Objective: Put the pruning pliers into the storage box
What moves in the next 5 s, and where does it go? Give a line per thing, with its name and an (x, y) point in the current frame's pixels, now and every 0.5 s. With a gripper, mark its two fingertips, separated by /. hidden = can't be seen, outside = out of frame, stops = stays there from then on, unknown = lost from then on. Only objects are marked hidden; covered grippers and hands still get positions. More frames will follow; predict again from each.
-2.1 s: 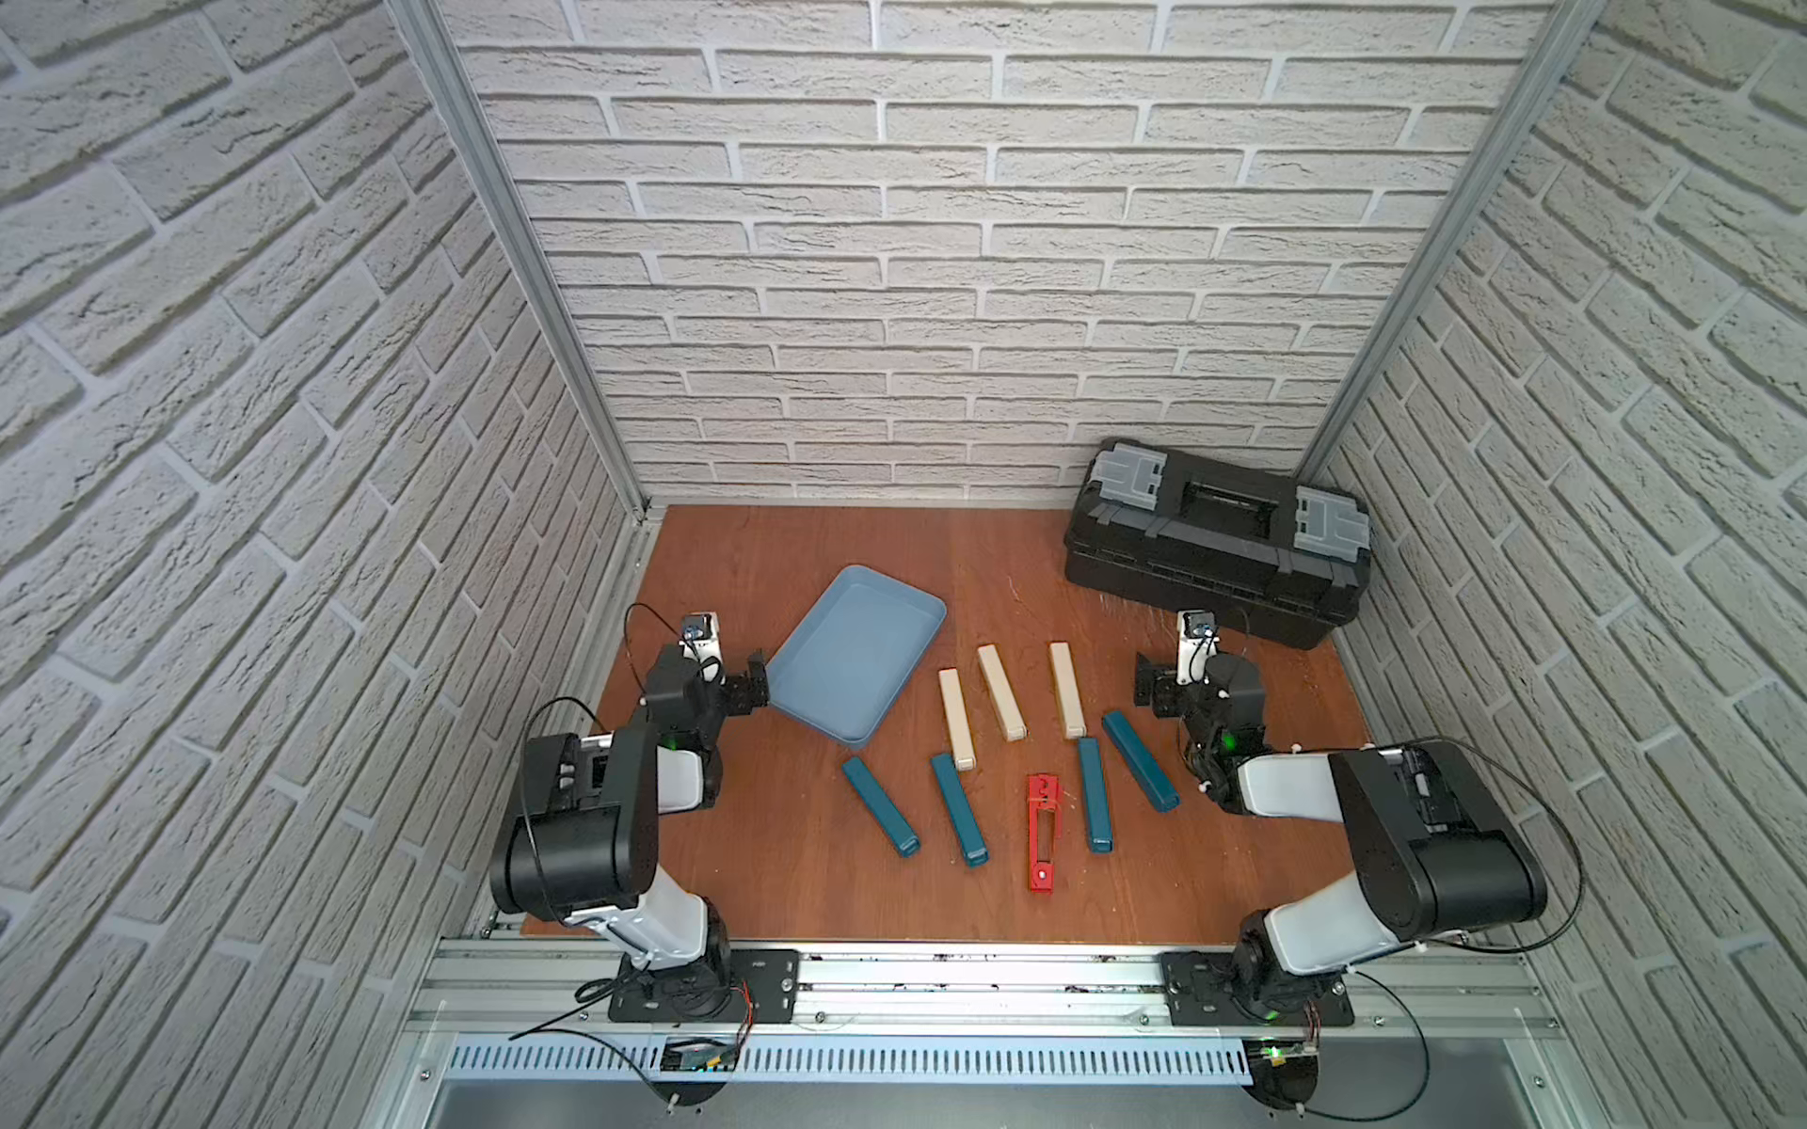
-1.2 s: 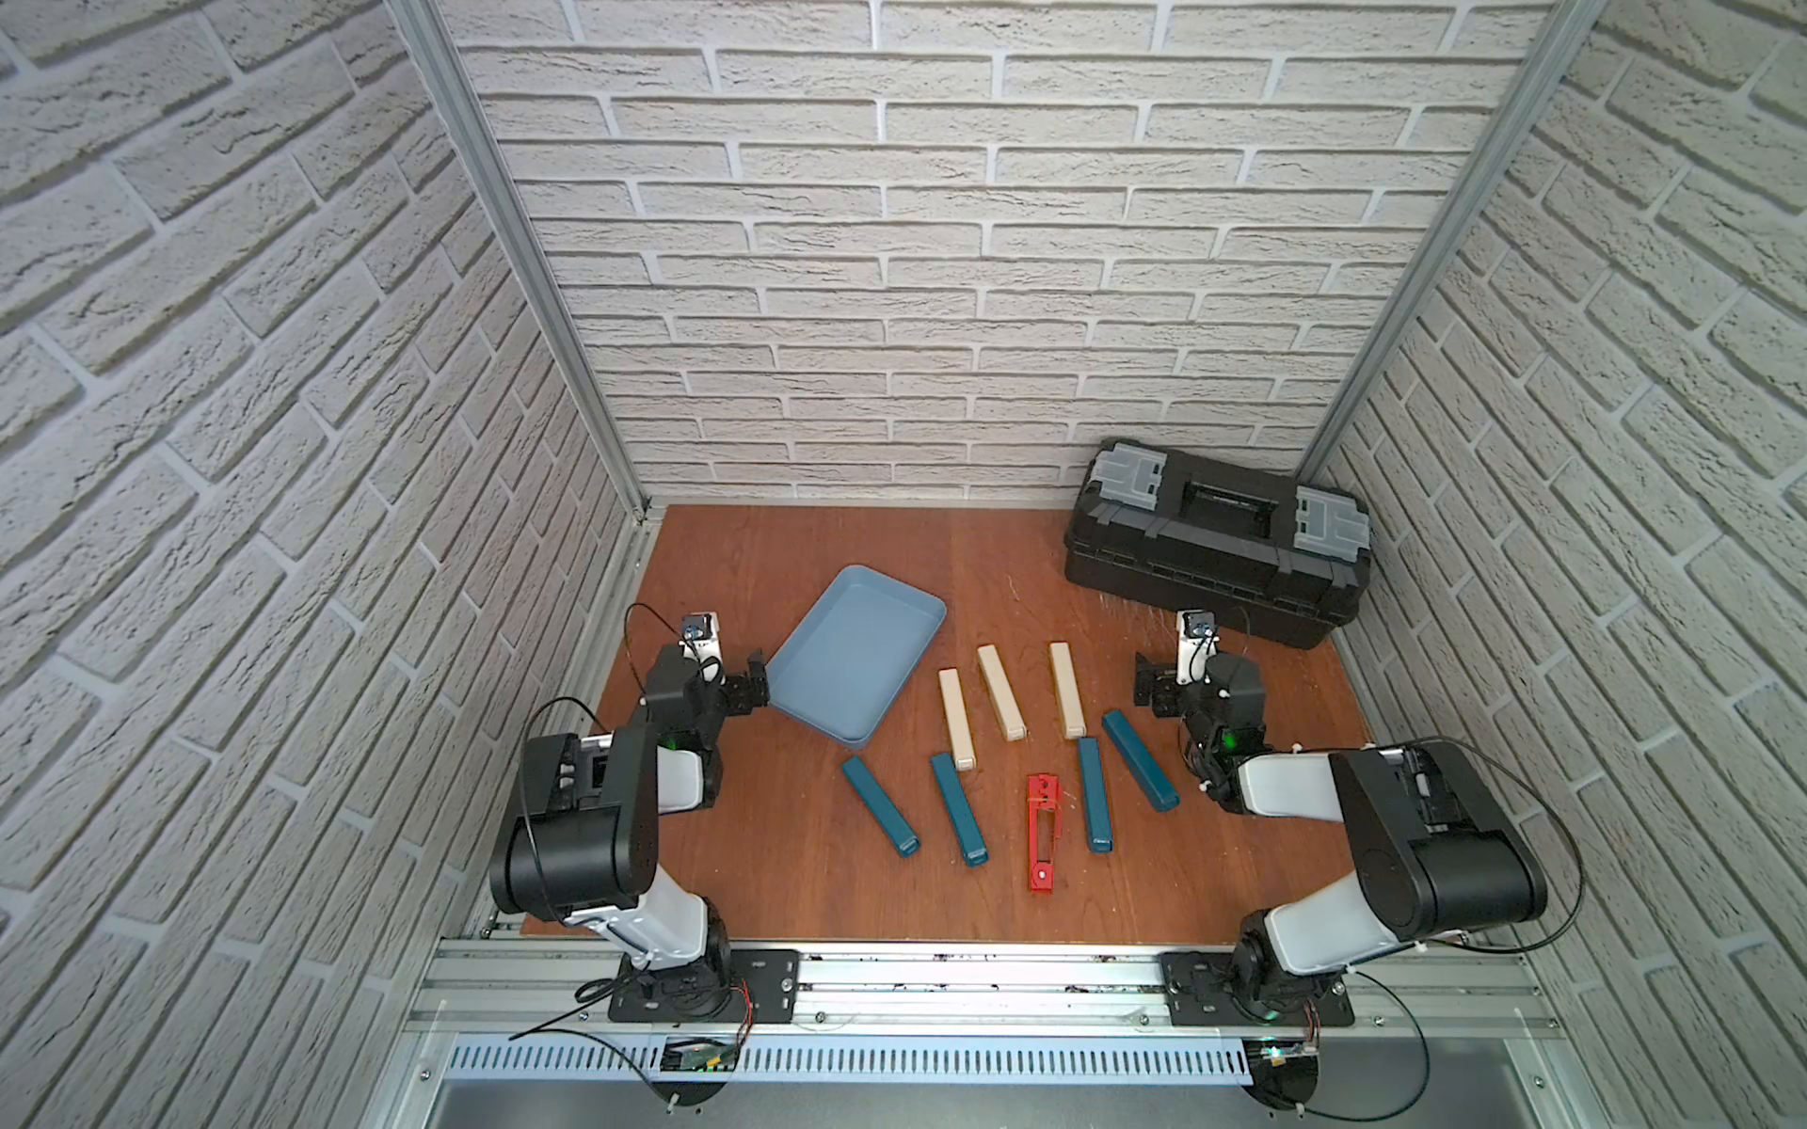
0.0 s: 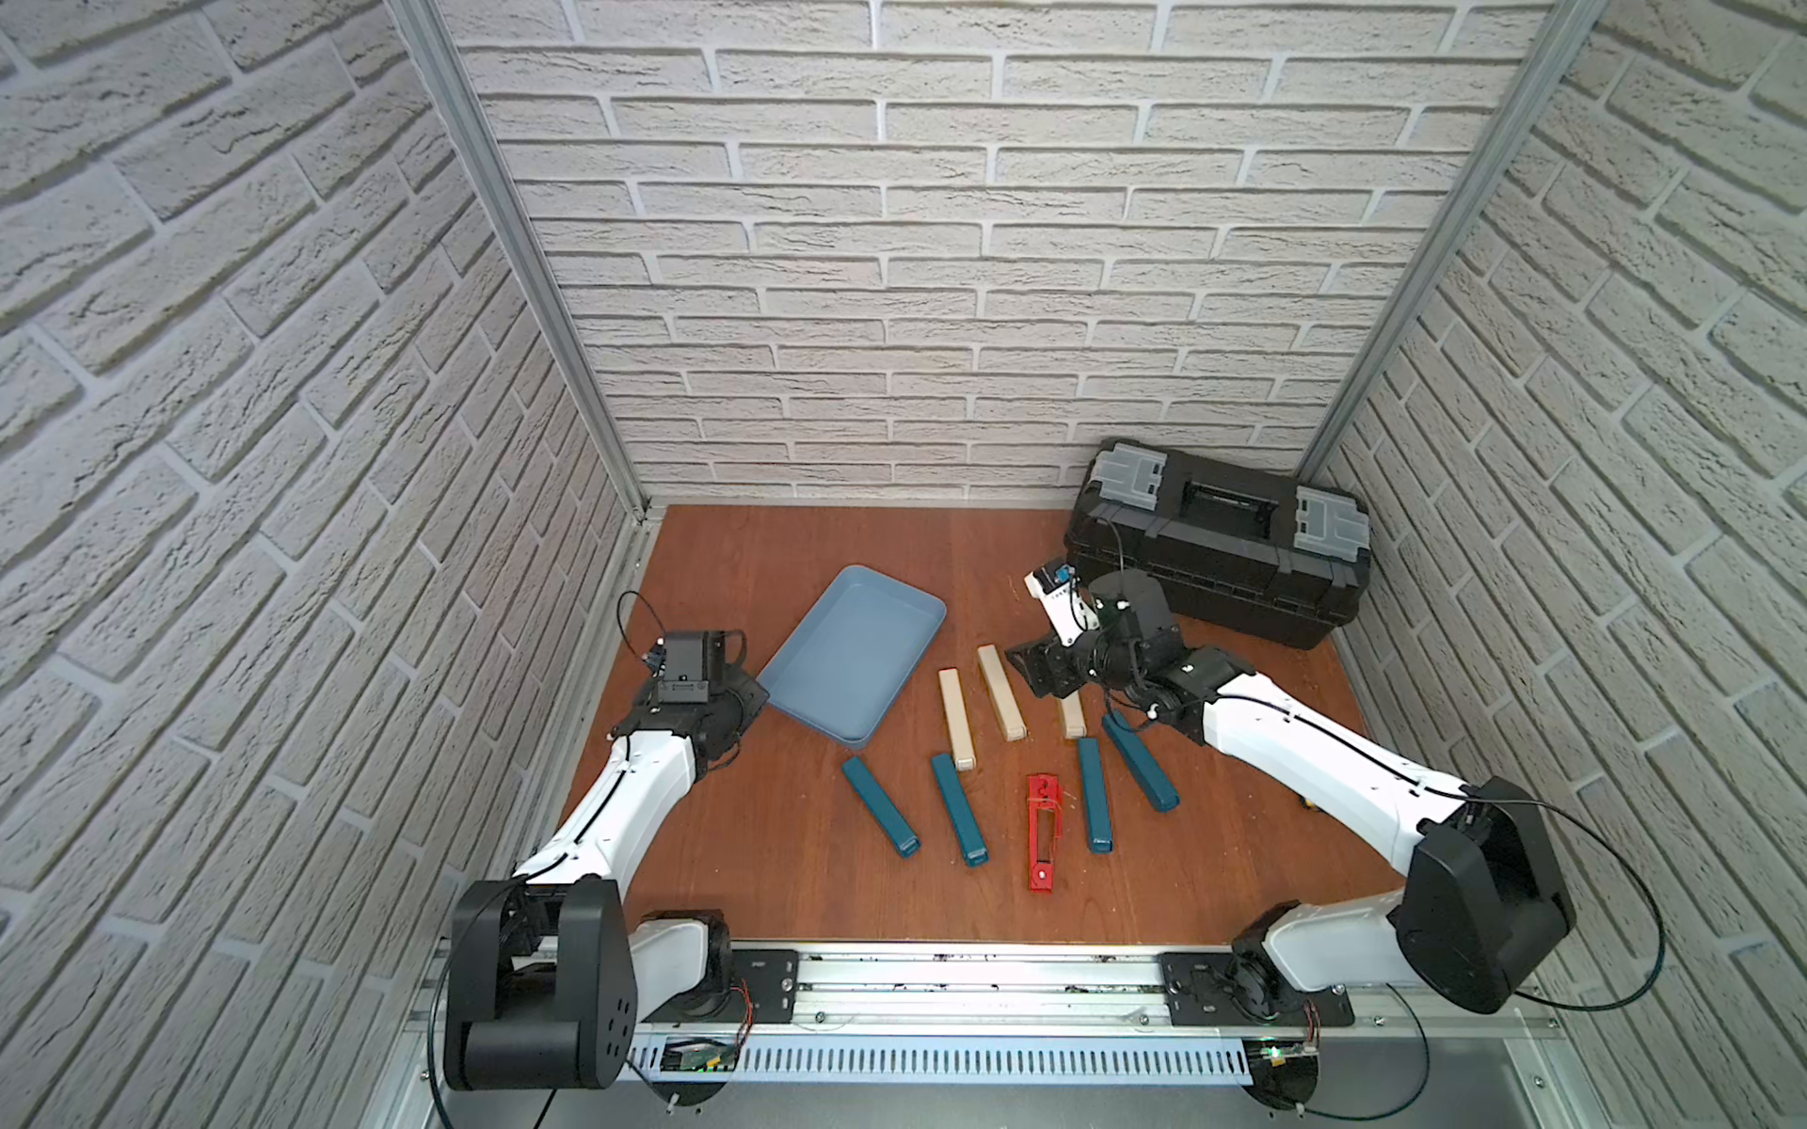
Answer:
blue-grey storage tray: (853, 652) (854, 652) (862, 650) (888, 639) stops
robot's left gripper: (744, 706)/(753, 695) (790, 717)/(796, 709) (798, 713)/(803, 706) (805, 674)/(806, 673) (802, 653)/(815, 642) (767, 666)/(816, 627) (833, 722)/(877, 697) (858, 747)/(899, 729) stops
robot's right gripper: (1009, 653)/(1051, 628) (996, 688)/(1035, 662) (997, 691)/(1035, 663) (1000, 697)/(1038, 668) (997, 701)/(1029, 678) (962, 732)/(994, 712) (951, 745)/(985, 728) (951, 746)/(985, 731) (950, 750)/(983, 736) stops

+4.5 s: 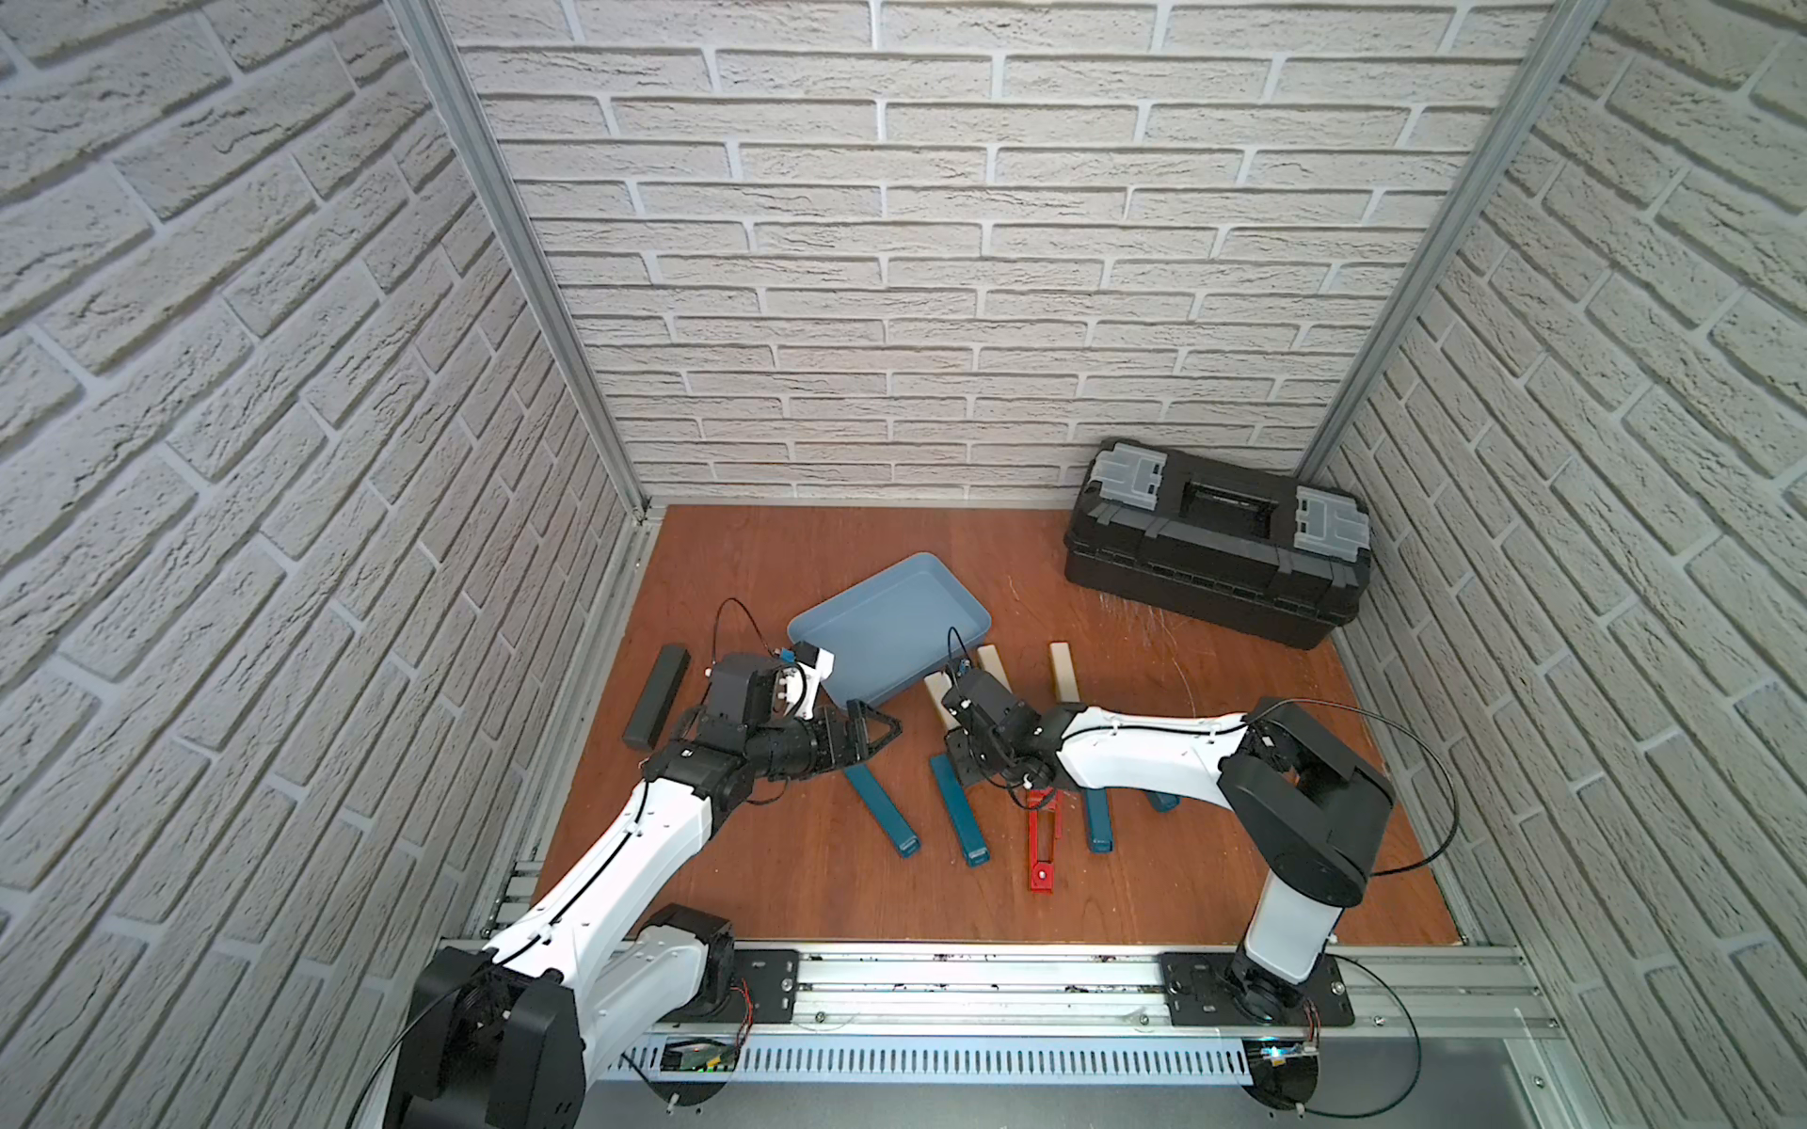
beige pliers case: (954, 720) (955, 710) (957, 701) (926, 672) (878, 661) (857, 656) (849, 654) (842, 653) (838, 655) stops
robot's left gripper: (857, 744)/(900, 727) (857, 737)/(899, 718) (839, 737)/(885, 714) (826, 722)/(871, 691) (796, 710)/(837, 670) (784, 706)/(821, 663) (781, 702)/(817, 658) stops
robot's right gripper: (953, 747)/(972, 740) (958, 747)/(972, 741) (969, 736)/(984, 729) (935, 702)/(949, 694) (891, 696)/(905, 687) (856, 680)/(869, 672) (854, 671)/(866, 663) (847, 674)/(860, 667) (840, 671)/(852, 664) stops

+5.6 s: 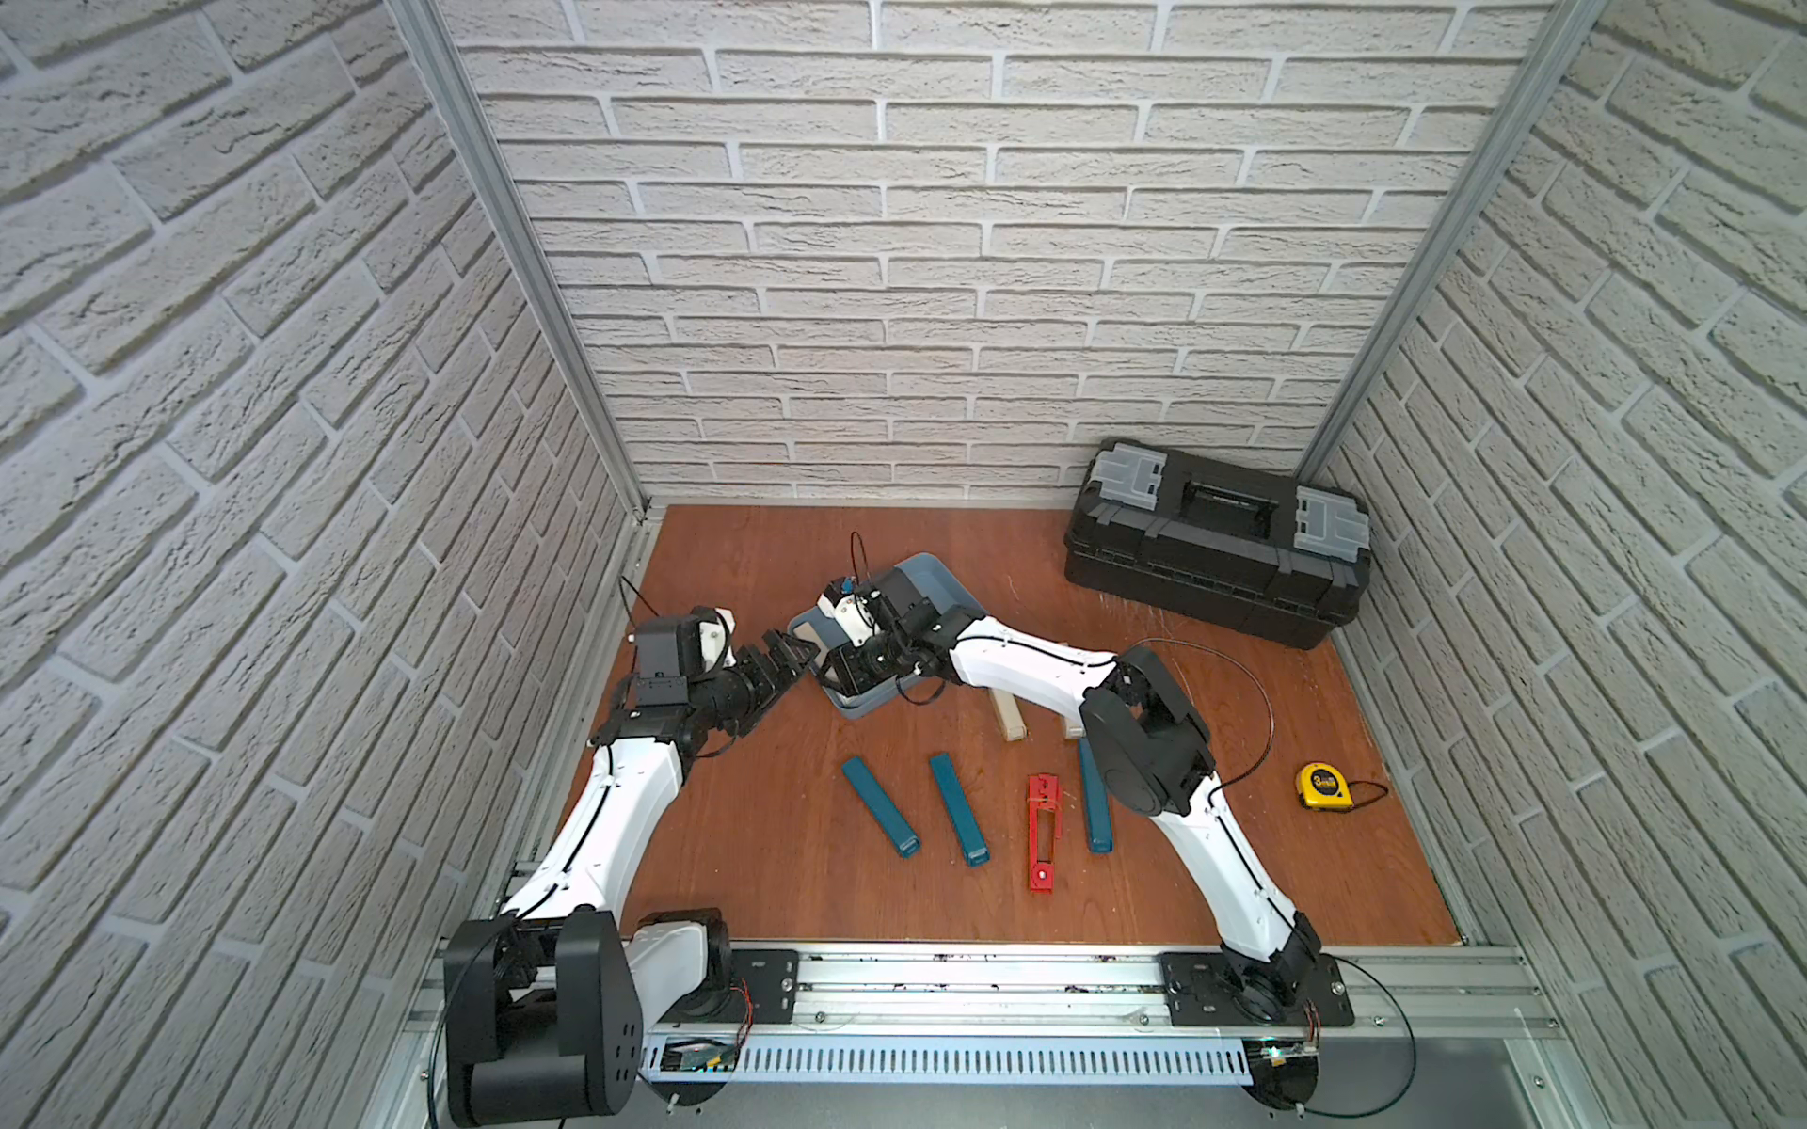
beige pliers case: (999, 692) (999, 692) (999, 692) (999, 692) (999, 692) (999, 693) (999, 692) (998, 682) (990, 668) (948, 632) (894, 612)
robot's left gripper: (781, 690)/(815, 648) (781, 690)/(815, 648) (811, 692)/(847, 655) (851, 708)/(890, 677) (864, 718)/(904, 688) (867, 723)/(907, 693) (867, 722)/(908, 692) (870, 720)/(910, 690) (870, 718)/(910, 689) (845, 710)/(887, 680) (795, 695)/(830, 655)
robot's right gripper: (823, 676)/(843, 666) (838, 669)/(858, 660) (926, 650)/(949, 639) (987, 700)/(1012, 689) (1002, 713)/(1028, 703) (998, 721)/(1024, 710) (999, 724)/(1015, 718) (1002, 721)/(1016, 715) (999, 706)/(1014, 700) (951, 656)/(965, 649) (897, 634)/(909, 627)

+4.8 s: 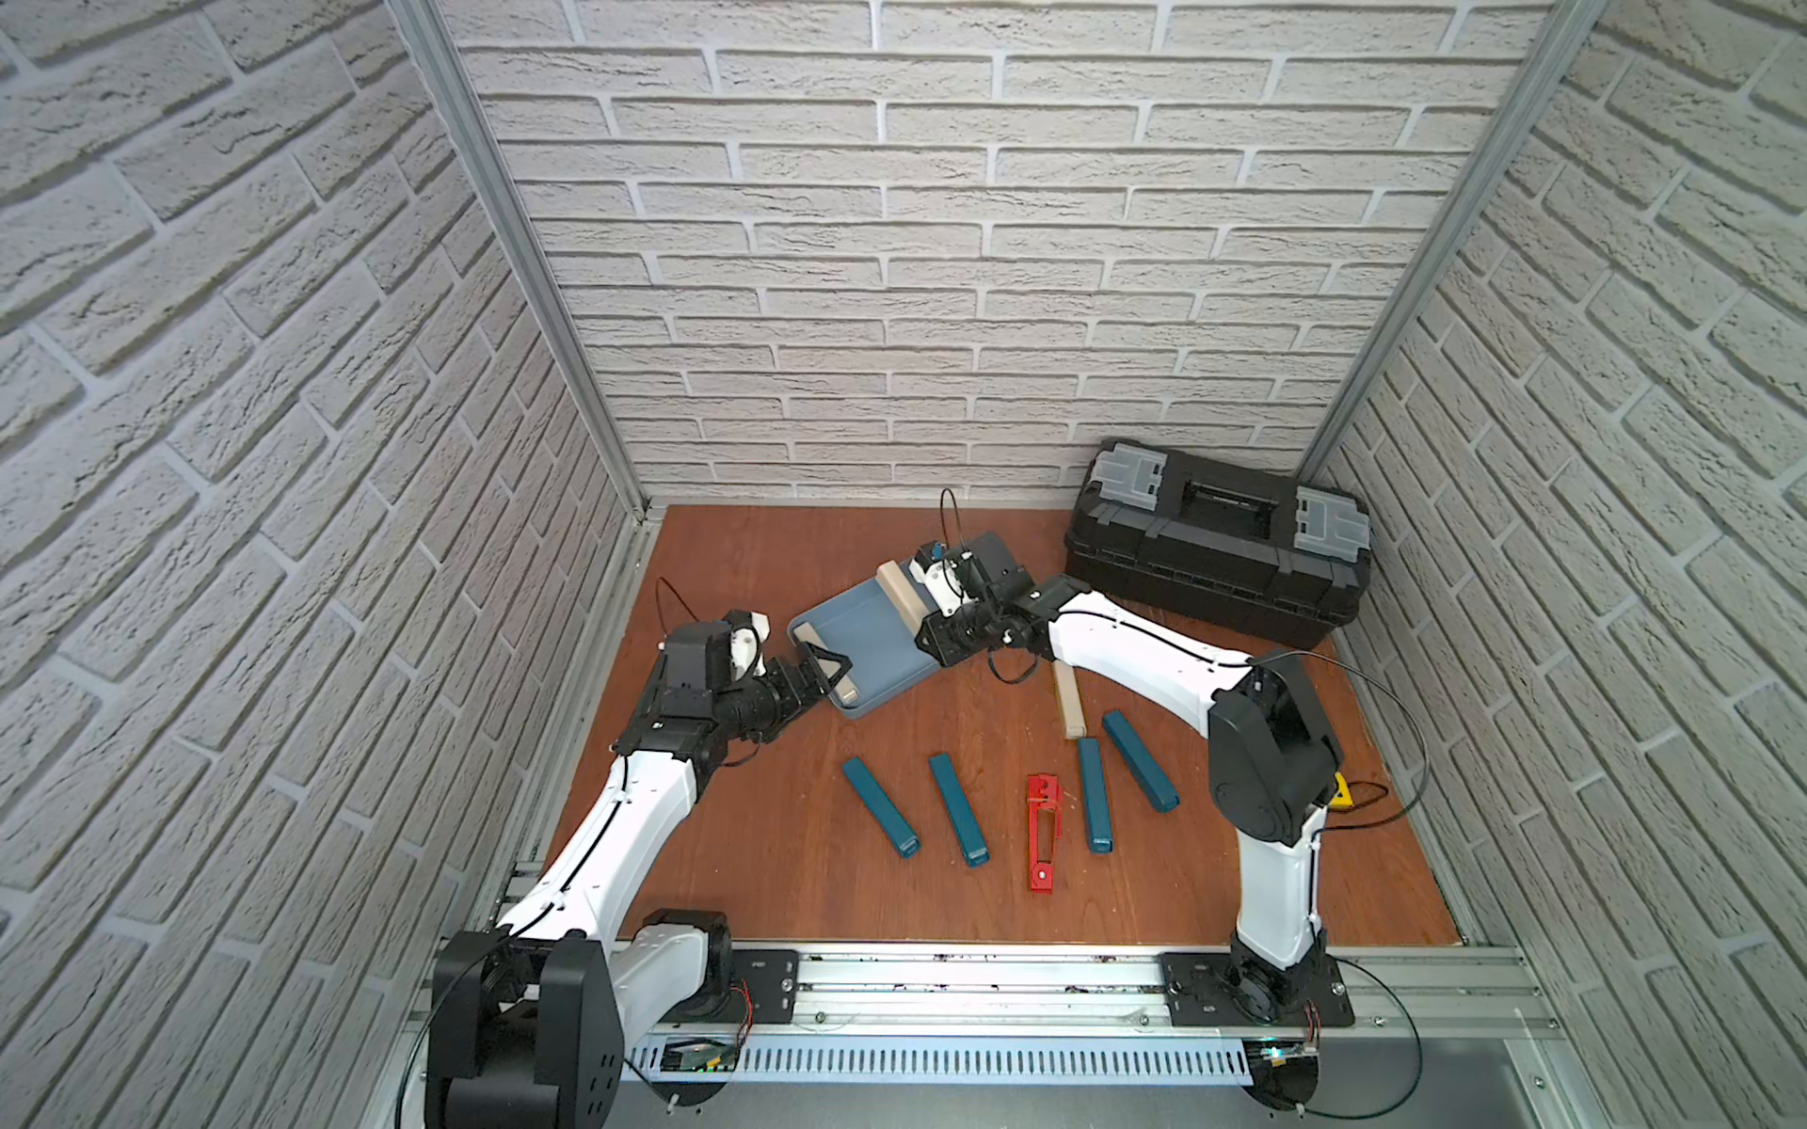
beige pliers case: (912, 610) (867, 615) (861, 623) (860, 629) (855, 635) stops
robot's left gripper: (811, 698)/(849, 662) (784, 694)/(817, 651) stops
robot's right gripper: (920, 641)/(933, 635) (875, 645)/(887, 638) (871, 654)/(884, 647) (864, 660)/(877, 653) (864, 665)/(877, 659) (862, 671)/(875, 664) (861, 672)/(874, 665) (857, 674)/(873, 666) (853, 671)/(878, 657) (866, 638)/(884, 629) (868, 647)/(885, 638)

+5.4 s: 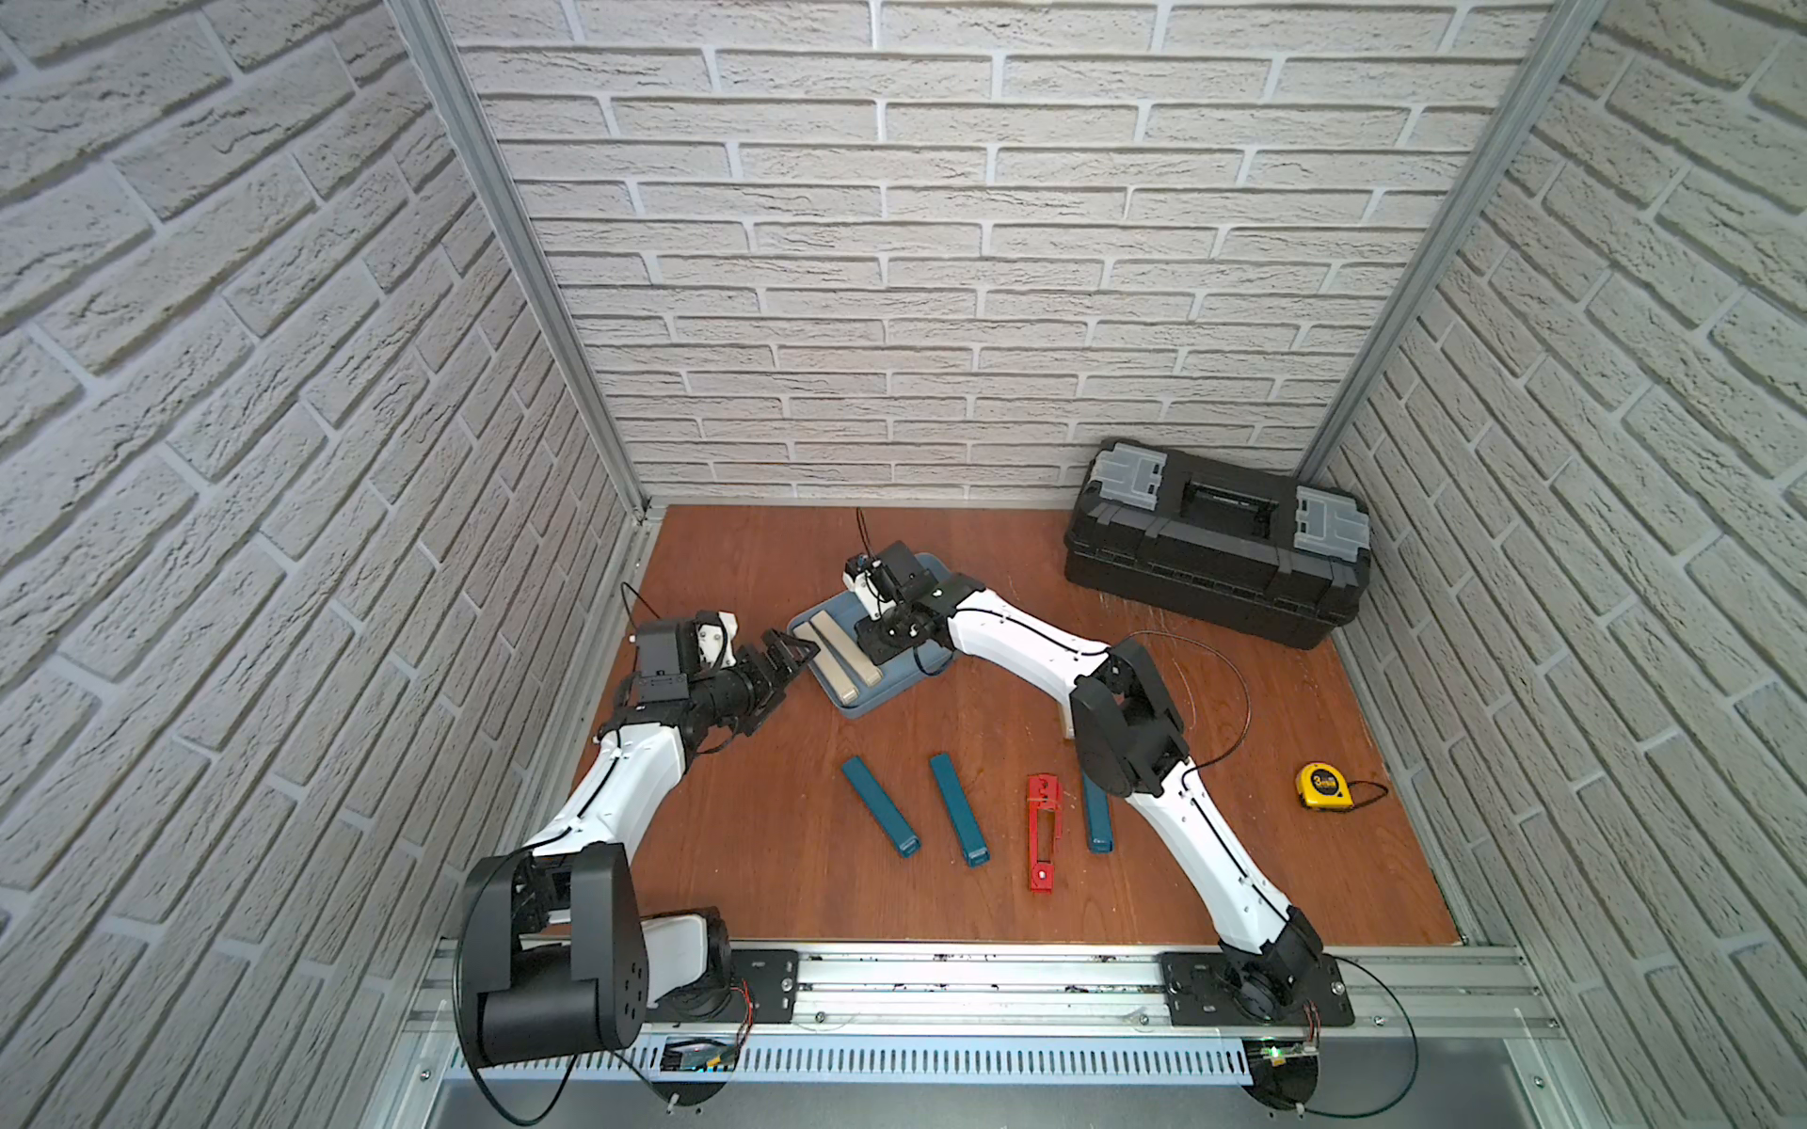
robot's left gripper: (787, 691)/(816, 648) (787, 690)/(816, 647) (789, 689)/(818, 646) (786, 696)/(818, 654) (835, 707)/(873, 673) (889, 716)/(931, 689) (915, 721)/(958, 697) (927, 723)/(971, 699) stops
robot's right gripper: (861, 644)/(878, 635) (861, 653)/(879, 644) (853, 658)/(870, 649) (863, 652)/(880, 641) (928, 637)/(949, 625) (1027, 672)/(1052, 661) (1061, 691)/(1087, 684) (1059, 710)/(1085, 704) stops

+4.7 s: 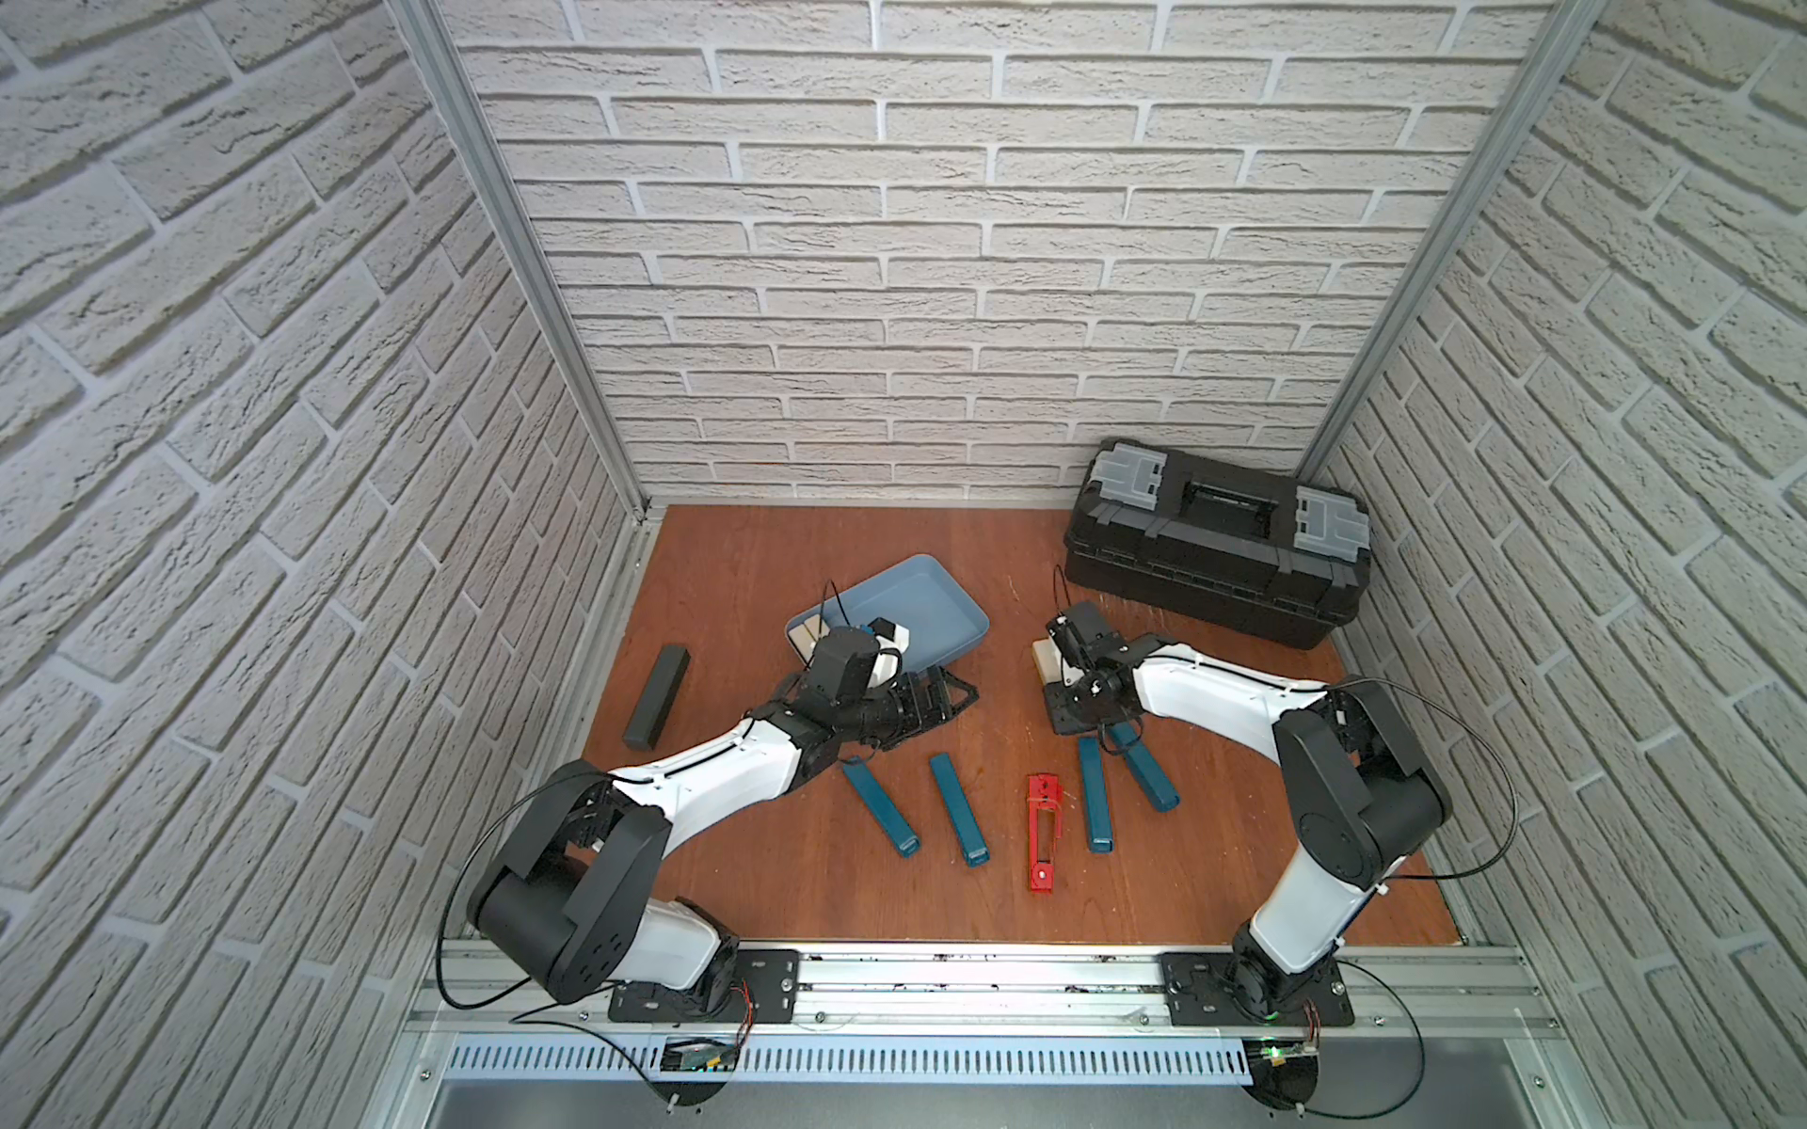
beige pliers case: (1056, 686) (1059, 658) (1015, 626) (961, 603) (901, 616) (869, 633) (865, 637) stops
robot's left gripper: (935, 718)/(977, 694) (935, 717)/(977, 693) (911, 687)/(951, 660) (867, 669)/(903, 636) (835, 661)/(868, 626) (815, 663)/(844, 625) (809, 677)/(837, 637) stops
robot's right gripper: (1059, 717)/(1075, 714) (1059, 695)/(1075, 692) (1020, 664)/(1036, 660) (967, 636)/(982, 632) (913, 650)/(927, 644) (881, 659)/(894, 653) (878, 666)/(891, 660) stops

